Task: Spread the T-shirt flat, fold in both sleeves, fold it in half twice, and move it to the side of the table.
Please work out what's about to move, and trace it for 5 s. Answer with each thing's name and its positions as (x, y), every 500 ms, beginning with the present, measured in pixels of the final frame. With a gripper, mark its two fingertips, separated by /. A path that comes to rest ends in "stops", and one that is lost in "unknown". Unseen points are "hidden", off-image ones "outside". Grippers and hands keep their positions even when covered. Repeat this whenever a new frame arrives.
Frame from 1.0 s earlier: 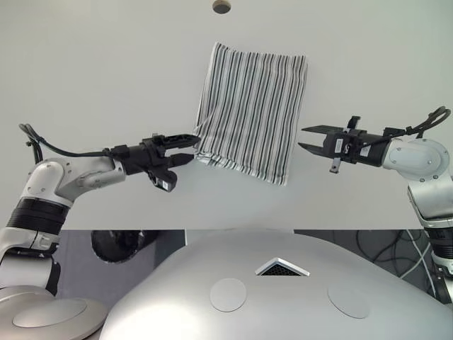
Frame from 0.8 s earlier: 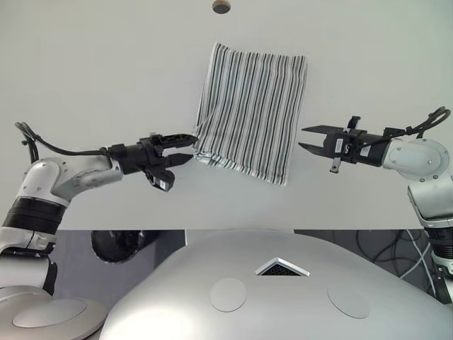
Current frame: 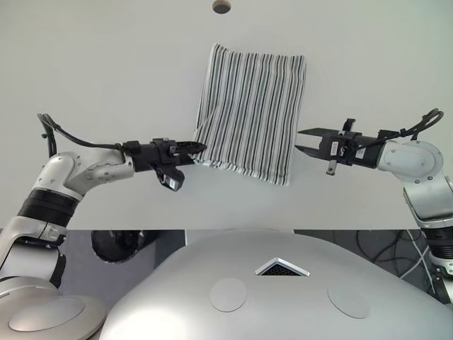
striped cloth garment: (251, 113) (248, 118) (247, 121) (246, 120) (245, 119) (245, 118) (249, 120) (253, 123) (252, 142) (251, 124) (254, 117)
left gripper: (207, 147)/(201, 158) (210, 159)/(202, 167) (211, 158)/(203, 167) (213, 157)/(205, 166) (212, 155)/(205, 165) (210, 150)/(203, 159) (208, 147)/(201, 157) (206, 143)/(199, 155) (204, 156)/(198, 168) (204, 95)/(201, 106) (168, 47)/(188, 64)
right gripper: (297, 132)/(294, 146) (311, 171)/(310, 187) (292, 176)/(295, 197) (277, 157)/(286, 182) (265, 152)/(277, 178) (264, 160)/(276, 175) (279, 162)/(290, 175) (294, 164)/(304, 176) (296, 157)/(306, 170) (283, 106)/(287, 114) (264, 84)/(264, 99)

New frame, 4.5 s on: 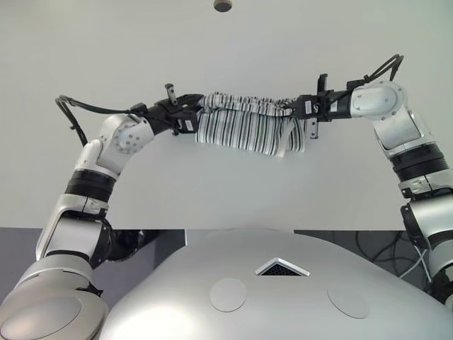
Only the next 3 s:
striped cloth garment: (251, 124) (254, 117) (256, 110) (284, 98) (387, 71) (403, 73) (405, 75)
left gripper: (204, 95)/(201, 106) (168, 47)/(188, 64) (132, 0)/(175, 21) (114, 0)/(168, 10) (118, 0)/(166, 22) (98, 1)/(148, 16) (111, 6)/(157, 10)
right gripper: (283, 106)/(287, 114) (264, 84)/(264, 99) (246, 61)/(241, 84) (286, 78)/(282, 92) (393, 72)/(391, 80) outside (340, 10)/(317, 11)

